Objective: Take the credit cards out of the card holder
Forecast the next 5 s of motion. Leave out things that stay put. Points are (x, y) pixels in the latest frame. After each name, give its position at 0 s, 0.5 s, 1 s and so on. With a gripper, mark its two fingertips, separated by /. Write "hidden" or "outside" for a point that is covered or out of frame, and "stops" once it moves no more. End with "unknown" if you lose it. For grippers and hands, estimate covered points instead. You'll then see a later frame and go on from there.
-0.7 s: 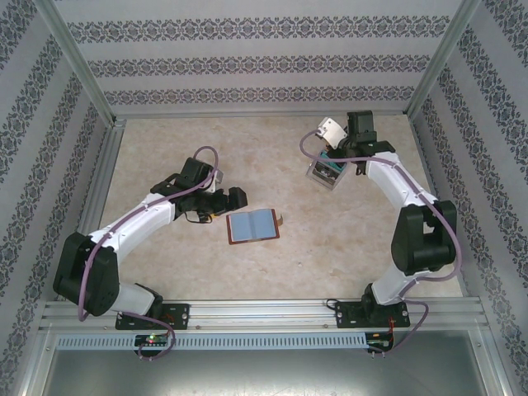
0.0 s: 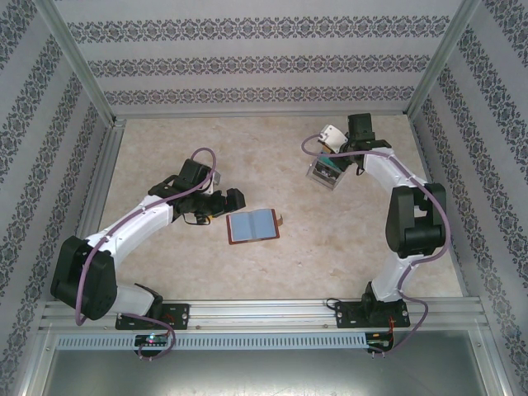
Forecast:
robot's left gripper: (219, 214)/(243, 206) (218, 214)/(242, 206) (218, 216)/(243, 207) (217, 215)/(241, 206) (217, 217)/(241, 208) (218, 224)/(239, 215) (229, 226)/(242, 219) (234, 228)/(247, 221) (241, 228)/(253, 221) (204, 196)/(231, 188) (142, 192)/(172, 184)
robot's right gripper: (336, 153)/(336, 152) (335, 148)/(335, 147) (338, 147)/(338, 147) (336, 153)/(338, 150) (340, 149)/(344, 145) (339, 141)/(346, 138) (287, 209)/(290, 209) (274, 229)/(275, 229) (269, 228)/(270, 228) (288, 201)/(297, 199) (353, 186)/(383, 192)

